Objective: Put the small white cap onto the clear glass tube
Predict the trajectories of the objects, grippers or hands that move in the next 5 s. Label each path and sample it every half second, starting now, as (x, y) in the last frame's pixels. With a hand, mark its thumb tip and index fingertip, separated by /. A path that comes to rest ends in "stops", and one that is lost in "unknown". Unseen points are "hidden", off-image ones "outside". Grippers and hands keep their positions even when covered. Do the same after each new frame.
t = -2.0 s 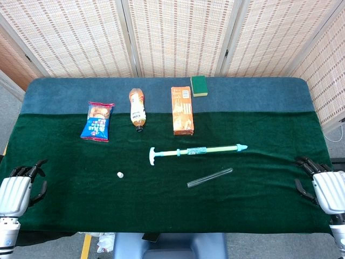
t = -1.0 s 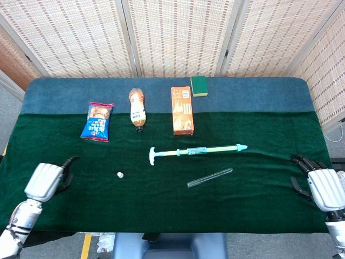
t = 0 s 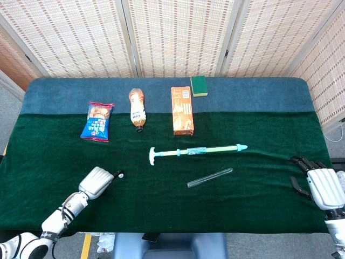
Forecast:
small white cap: (120, 175) (120, 175) (116, 175) (114, 175) (110, 174) stops
left robot hand: (111, 183)/(122, 172) (109, 184)/(121, 173) (112, 183)/(122, 174) (110, 183)/(120, 175) (103, 183)/(112, 174) (99, 183)/(108, 172) (101, 183)/(109, 169) (107, 182)/(111, 166) (108, 180)/(112, 166) stops

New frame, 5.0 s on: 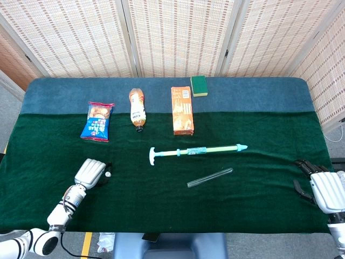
small white cap: (108, 174) (108, 173) (105, 173) (105, 179) (104, 179) (103, 179) (103, 178) (103, 173) (110, 168) (123, 172) (129, 173)
clear glass tube: (210, 178) (210, 178) (210, 178) (210, 178) (210, 178) (210, 178) (209, 178) (202, 176) (182, 174) (163, 173) (158, 173)
left robot hand: (108, 179)/(111, 166) (107, 176)/(110, 168) (104, 177)/(107, 167) (104, 182)/(106, 172) (104, 182)/(105, 173) (102, 182)/(105, 173) (102, 181)/(104, 171) (101, 177)/(103, 168) (107, 171)/(109, 163) (120, 175)/(122, 167) (125, 177)/(128, 168)
right robot hand: (295, 180)/(294, 162) (293, 180)/(291, 162) (264, 181)/(256, 166) (231, 182)/(220, 170) (216, 183)/(207, 170) (210, 182)/(202, 171) (208, 182)/(200, 171) (200, 180)/(194, 169) (179, 179)/(175, 167) (158, 177)/(155, 167) (152, 177)/(150, 167)

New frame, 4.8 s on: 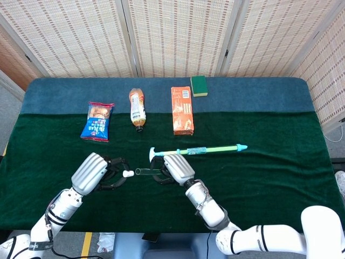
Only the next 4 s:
small white cap: (128, 174) (129, 173) (129, 173) (129, 174) (129, 175) (130, 175) (148, 177) (168, 178) (174, 180)
clear glass tube: (160, 172) (157, 174) (155, 174) (154, 173) (153, 173) (154, 173) (170, 172) (190, 171) (197, 174)
left robot hand: (125, 178)/(127, 169) (126, 176)/(128, 168) (126, 177)/(128, 168) (127, 178)/(129, 169) (127, 178)/(129, 170) (126, 179)/(132, 156) (116, 178)/(121, 145) (104, 177)/(107, 143) (101, 177)/(103, 143)
right robot hand: (154, 176)/(151, 167) (150, 178)/(148, 168) (149, 178)/(147, 168) (148, 177)/(145, 168) (146, 178)/(144, 169) (147, 178)/(144, 169) (167, 176)/(164, 166) (188, 176)/(185, 166) (195, 179)/(191, 167)

